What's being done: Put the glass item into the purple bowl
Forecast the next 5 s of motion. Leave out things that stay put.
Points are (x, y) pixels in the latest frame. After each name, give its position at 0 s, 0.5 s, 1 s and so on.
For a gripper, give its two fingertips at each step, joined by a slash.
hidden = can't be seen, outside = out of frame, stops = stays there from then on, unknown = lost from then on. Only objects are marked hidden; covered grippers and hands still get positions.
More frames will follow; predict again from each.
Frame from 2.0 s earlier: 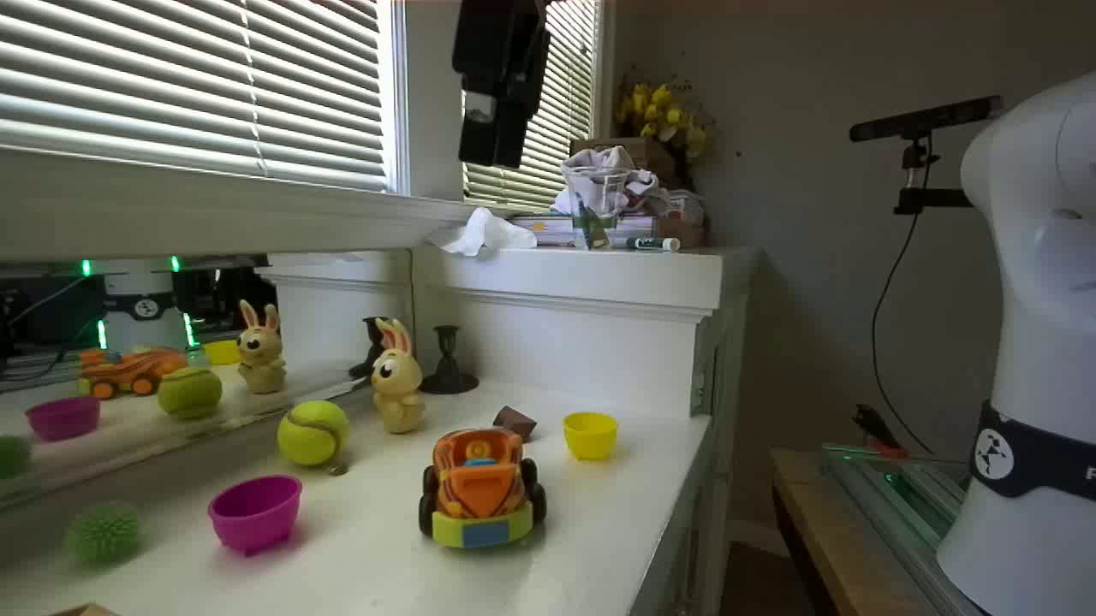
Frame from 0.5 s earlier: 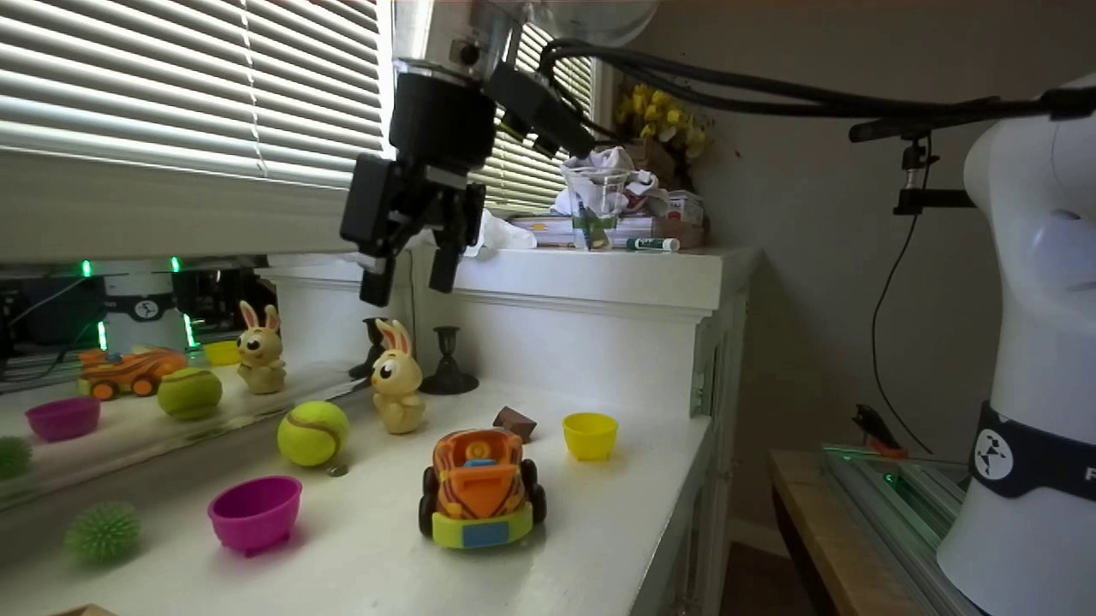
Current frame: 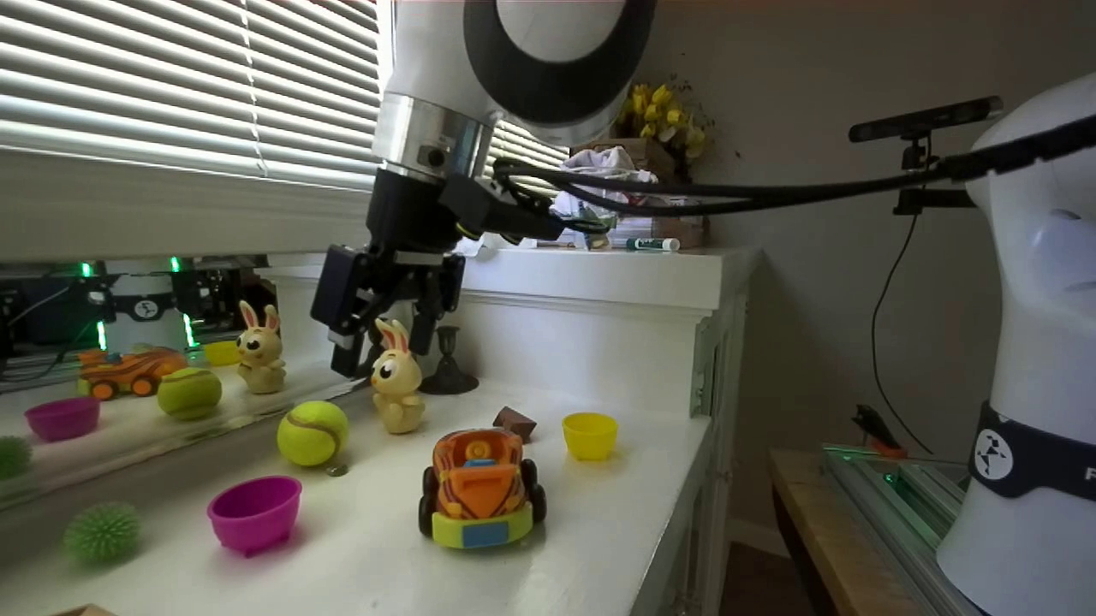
gripper: (415, 353)/(347, 372) (412, 369)/(348, 393) (417, 381)/(354, 407) (394, 416)/(329, 449) (368, 438)/(298, 477) (361, 442)/(291, 482) (348, 456)/(295, 487) (345, 457)/(299, 484) (332, 462)/(318, 470) (346, 458)/(312, 479) (344, 465)/(313, 486)

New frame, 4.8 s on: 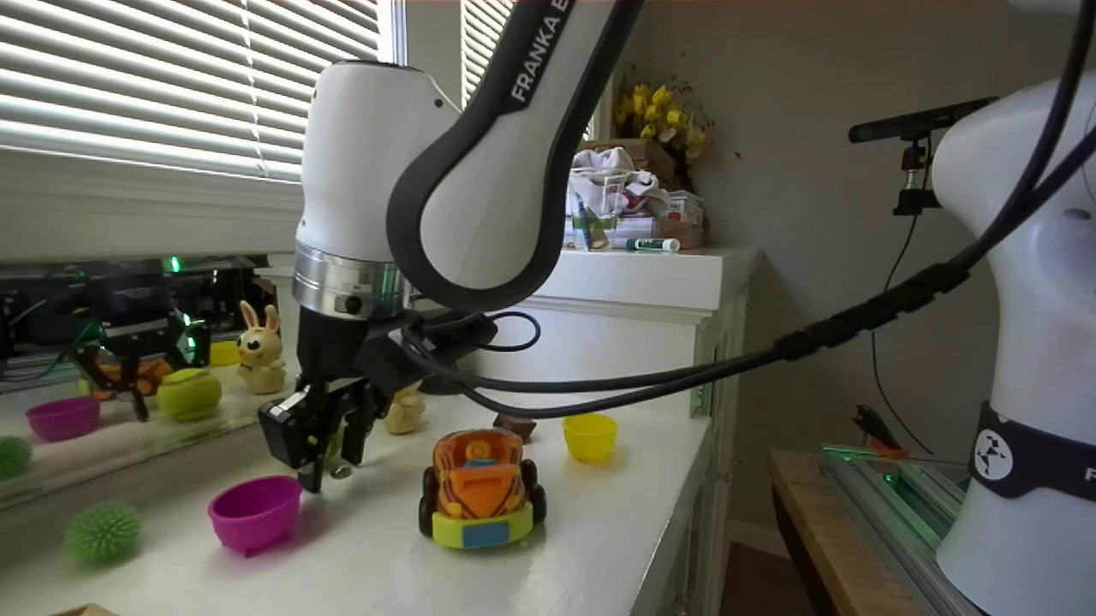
small glass bead: (341, 471) (338, 475) (337, 476) (310, 454) (310, 481) (273, 469) (265, 471) stops
yellow tennis ball: (310, 433) hidden hidden (312, 433) (312, 433) (312, 433) (312, 433) (312, 433) (312, 433) (312, 433) (336, 426)
gripper: (349, 459)/(310, 485) (335, 472)/(321, 482) (335, 472)/(321, 482) (308, 443)/(292, 452) (281, 424)/(263, 433) (276, 442)/(265, 447) (310, 412)/(270, 428) (317, 383)/(225, 411) (289, 386)/(194, 418) (269, 412)/(178, 448) (289, 423)/(205, 460)

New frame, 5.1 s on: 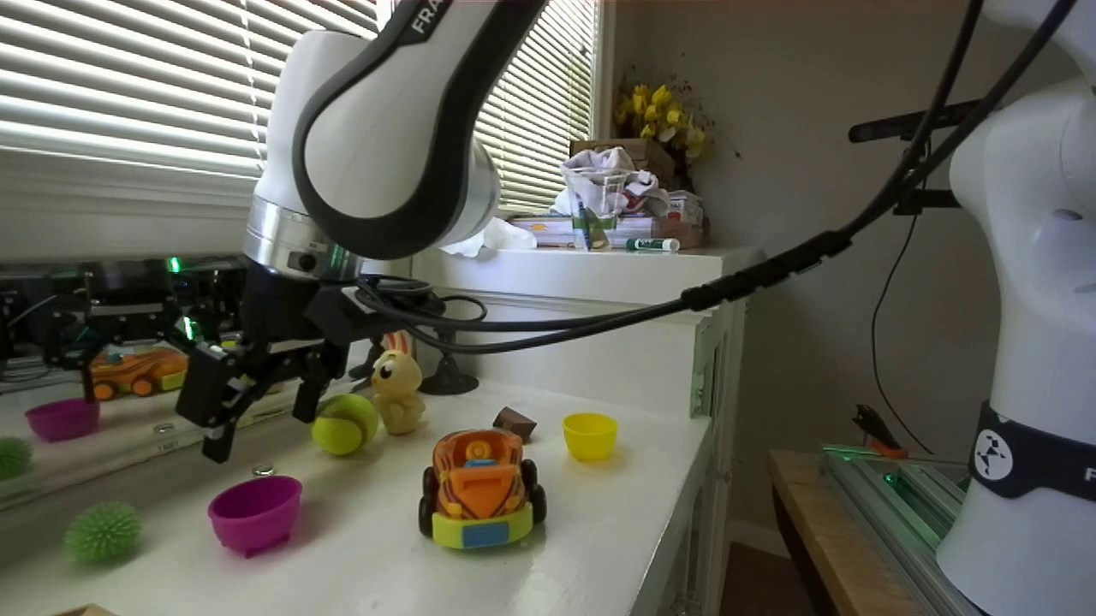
small glass bead: (262, 471) (262, 471) (262, 471) (262, 471) (262, 471) (264, 469) (265, 467) (265, 465) (233, 452) (248, 438) (269, 433)
gripper: (299, 420)/(219, 456) (290, 412)/(208, 448) (288, 427)/(206, 467) (290, 437)/(216, 476) (298, 448)/(232, 486) (291, 449)/(231, 484) (275, 462)/(250, 477) (273, 462)/(256, 473) (239, 448)/(219, 459) (236, 429)/(213, 441) (274, 431)/(252, 444)

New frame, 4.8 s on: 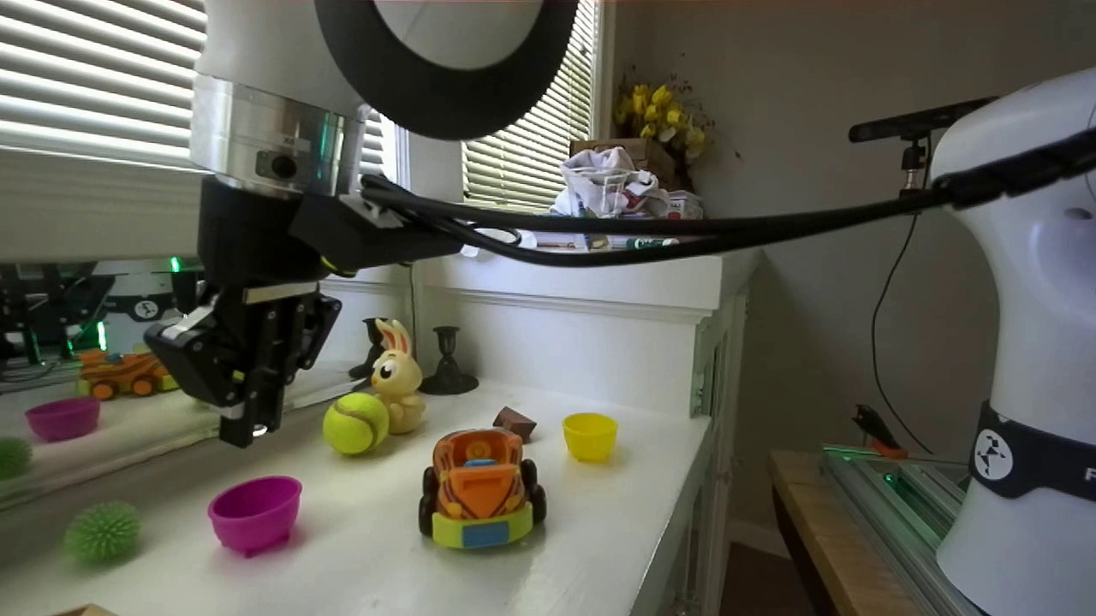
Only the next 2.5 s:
small glass bead: (257, 429) (287, 438) (292, 455) (278, 468) hidden hidden
gripper: (261, 426)/(238, 439) (293, 434)/(273, 446) (299, 451)/(279, 463) (281, 462)/(260, 475) (268, 458)/(218, 487) (298, 419)/(200, 472)

